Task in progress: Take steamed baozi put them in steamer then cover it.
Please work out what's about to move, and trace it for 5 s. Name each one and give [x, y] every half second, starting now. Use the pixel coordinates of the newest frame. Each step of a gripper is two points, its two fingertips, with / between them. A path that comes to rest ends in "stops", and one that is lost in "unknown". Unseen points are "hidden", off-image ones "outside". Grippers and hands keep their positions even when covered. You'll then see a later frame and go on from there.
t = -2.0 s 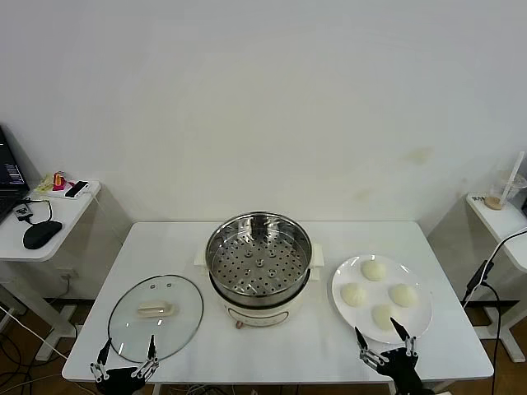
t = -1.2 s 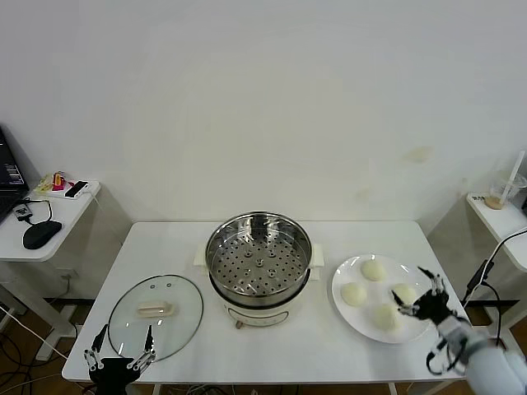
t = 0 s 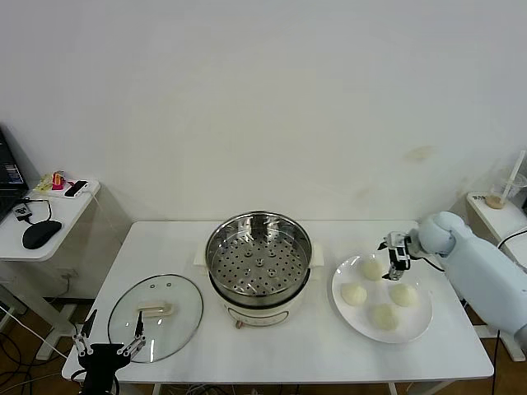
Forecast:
white baozi: [374, 270] [374, 269] [374, 268] [376, 250] [342, 208] [289, 210] [263, 230] [256, 236] stops
robot's left gripper: [96, 312]/[140, 313] [97, 310]/[141, 311] [98, 309]/[141, 310] [98, 305]/[142, 307] [95, 302]/[139, 304] [87, 304]/[132, 304] [81, 305]/[126, 305] [80, 303]/[126, 303] [88, 297]/[133, 298] [101, 289]/[144, 293] [104, 289]/[146, 294]
robot's right gripper: [378, 254]/[381, 280] [375, 260]/[379, 282] [376, 257]/[380, 277] [373, 230]/[376, 251] [323, 189]/[329, 212] [269, 210]/[283, 229] [252, 225]/[269, 240] [247, 227]/[269, 242] [259, 205]/[280, 227] [332, 201]/[344, 230] [366, 248]/[374, 278]

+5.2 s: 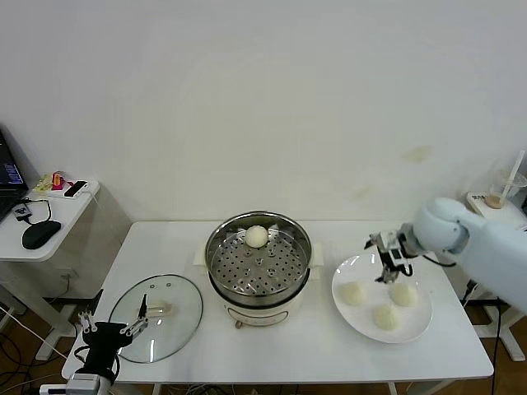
white baozi: [353, 294] [353, 294] [353, 294] [352, 292] [352, 254] [324, 226] [264, 229] [235, 247] [230, 253] stops
robot's left gripper: [102, 291]/[144, 296] [98, 293]/[140, 297] [97, 292]/[139, 296] [96, 292]/[139, 296] [97, 292]/[140, 296] [97, 292]/[139, 295] [94, 291]/[136, 294] [91, 290]/[134, 293] [91, 289]/[134, 292] [91, 287]/[134, 290] [99, 287]/[141, 291]
robot's right gripper: [368, 262]/[375, 292] [361, 278]/[368, 307] [352, 281]/[357, 308] [355, 284]/[358, 304] [362, 243]/[365, 264] [310, 205]/[311, 228] [251, 227]/[251, 250] [233, 241]/[231, 262] [233, 239]/[231, 267] [262, 219]/[265, 249] [338, 229]/[347, 261]

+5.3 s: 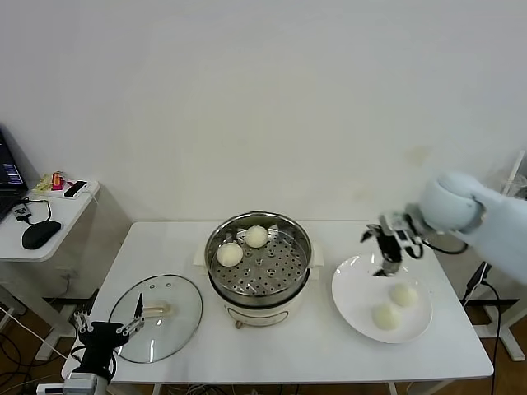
white baozi: [385, 317] [385, 317] [385, 317] [386, 315] [381, 297] [365, 252] [318, 233] [267, 253] [262, 262] [257, 270] [255, 273]
robot's left gripper: [98, 291]/[140, 295] [99, 296]/[142, 300] [96, 297]/[138, 301] [96, 297]/[138, 301] [95, 295]/[138, 299] [95, 295]/[138, 299] [87, 296]/[131, 299] [79, 299]/[124, 301] [76, 299]/[121, 300] [75, 298]/[120, 300] [81, 294]/[125, 297]
robot's right gripper: [374, 255]/[383, 287] [399, 292]/[408, 325] [391, 301]/[398, 333] [386, 307]/[391, 331] [389, 293]/[393, 315] [372, 239]/[375, 261] [309, 214]/[315, 236] [262, 246]/[273, 266] [248, 267]/[266, 283] [243, 258]/[268, 279] [257, 226]/[276, 253]

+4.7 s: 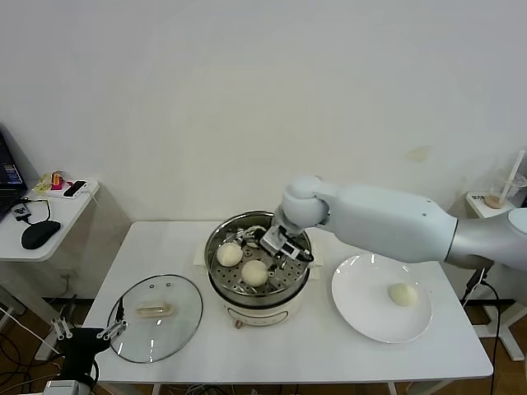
white baozi: [403, 295] [403, 295] [403, 295] [403, 295] [403, 295] [403, 294] [402, 284] [376, 242] [331, 235] [282, 239] [280, 244]
robot's left gripper: [75, 296]/[121, 298] [85, 292]/[129, 295] [98, 288]/[140, 292] [100, 292]/[141, 297] [94, 294]/[136, 299] [93, 293]/[135, 298] [94, 292]/[136, 296] [99, 291]/[141, 296] [99, 293]/[140, 298] [94, 292]/[135, 297] [93, 291]/[134, 296]
robot's right gripper: [244, 246]/[267, 269] [280, 219]/[294, 249] [363, 234]/[367, 265] [406, 267]/[411, 297] [408, 281]/[414, 310] [401, 284]/[405, 307] [401, 277]/[404, 297] [376, 229]/[378, 250] [312, 208]/[312, 230] [283, 230]/[282, 252] [282, 240]/[280, 262]

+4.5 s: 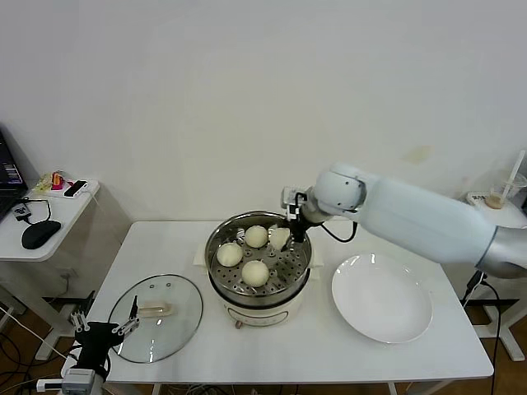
white baozi: [282, 239] [280, 244] [279, 249] [278, 254] stops
robot's left gripper: [94, 292]/[135, 297] [93, 291]/[134, 296] [91, 291]/[133, 295] [94, 289]/[136, 293] [104, 289]/[145, 293] [103, 293]/[139, 306] [134, 304]/[147, 324] [149, 300]/[154, 320] [149, 289]/[152, 309] [148, 280]/[151, 300] [150, 282]/[152, 291]
robot's right gripper: [283, 230]/[282, 252] [282, 240]/[280, 262] [281, 228]/[278, 257] [284, 203]/[275, 234] [320, 179]/[293, 202] [416, 222]/[380, 228] [459, 264]/[420, 263] [469, 285]/[428, 282] [460, 299]/[420, 296] [454, 304]/[415, 301] [449, 305]/[411, 302]

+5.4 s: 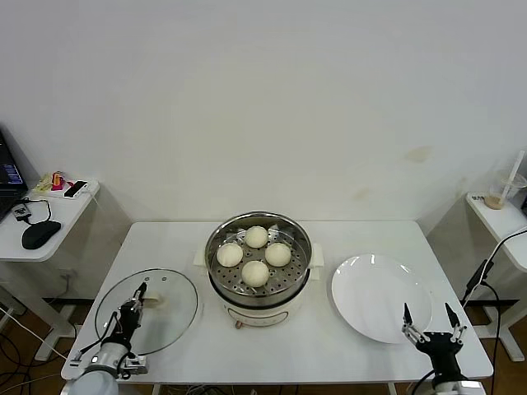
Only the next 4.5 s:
glass lid with cream handle: [147, 312] [119, 297] [135, 265] [181, 247] [225, 242] [252, 245] [259, 251] stops
robot's left gripper: [145, 283]/[146, 285] [115, 267]/[116, 269] [119, 232]/[121, 235] [171, 213]/[172, 215] [219, 208]/[220, 210] [249, 211]/[250, 213] [255, 216]/[255, 218] [254, 219]/[255, 221] [252, 221]/[253, 224] [250, 218]/[252, 232]
robot's right gripper: [445, 304]/[406, 303] [436, 304]/[399, 305] [428, 304]/[391, 306] [414, 301]/[378, 305] [408, 305]/[373, 310] [406, 306]/[372, 312] [403, 307]/[369, 313] [402, 308]/[368, 315] [400, 308]/[366, 315] [397, 309]/[364, 317]

